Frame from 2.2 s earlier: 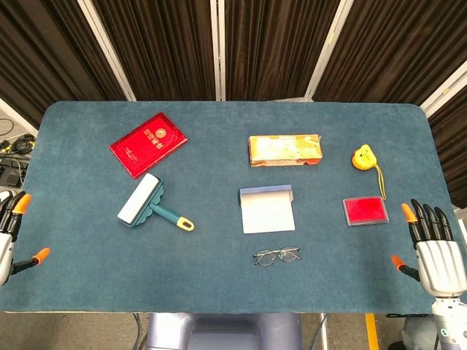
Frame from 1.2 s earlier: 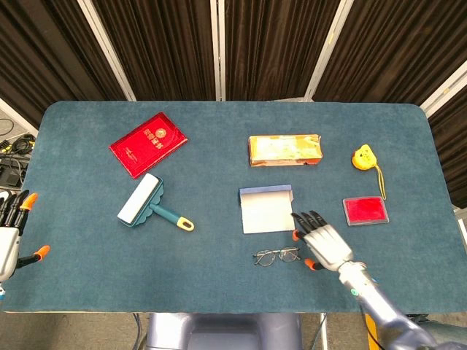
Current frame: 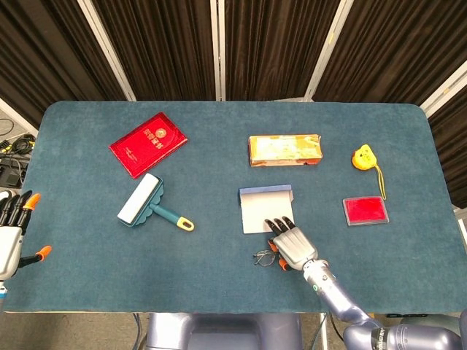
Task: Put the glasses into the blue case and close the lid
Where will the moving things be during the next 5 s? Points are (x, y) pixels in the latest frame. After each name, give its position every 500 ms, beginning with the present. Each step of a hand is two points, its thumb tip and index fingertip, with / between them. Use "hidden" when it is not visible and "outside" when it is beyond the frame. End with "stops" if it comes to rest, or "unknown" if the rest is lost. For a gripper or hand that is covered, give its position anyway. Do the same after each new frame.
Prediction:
wire-frame glasses: (277, 256) (278, 257) (278, 253) (275, 234) (271, 214) (270, 202) (268, 201) (267, 202) (268, 200) (270, 195) (273, 194)
left robot hand: (50, 247)/(39, 195) (50, 248)/(39, 195) (50, 248)/(39, 195) (47, 246)/(35, 193) (44, 244)/(31, 191) (42, 242)/(28, 190) (42, 242)/(28, 190) stops
right robot hand: (280, 261)/(274, 250) (280, 259)/(277, 252) (279, 253)/(276, 248) (276, 235)/(275, 230) (272, 215)/(272, 211) (269, 204)/(270, 200) (267, 207)/(262, 186) (264, 213)/(252, 171) (258, 208)/(250, 166) (263, 203)/(257, 161) (271, 202)/(263, 161)

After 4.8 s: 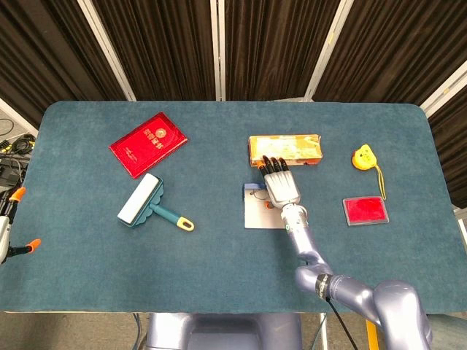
right robot hand: (267, 203)/(259, 162) (278, 201)/(270, 160) (279, 198)/(271, 156) (287, 196)/(279, 155) (284, 192)/(277, 149) (285, 205)/(274, 163) (288, 227)/(270, 186) (282, 229)/(261, 190) stops

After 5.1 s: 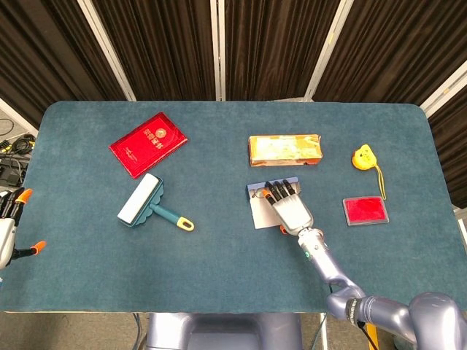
wire-frame glasses: (273, 191) (273, 189) (272, 185) (271, 182) (273, 188) (281, 217) (284, 231) hidden hidden hidden hidden
blue glasses case: (275, 203) (274, 201) (273, 196) (272, 192) (273, 194) (282, 218) (286, 231) stops
right robot hand: (282, 226)/(263, 191) (281, 224)/(266, 196) (279, 219)/(268, 198) (277, 212)/(268, 195) (277, 210)/(272, 198) (289, 224)/(284, 214) (288, 234)/(281, 226) (285, 233)/(260, 208) (292, 243)/(262, 211) (296, 248)/(269, 219) (292, 245)/(271, 223)

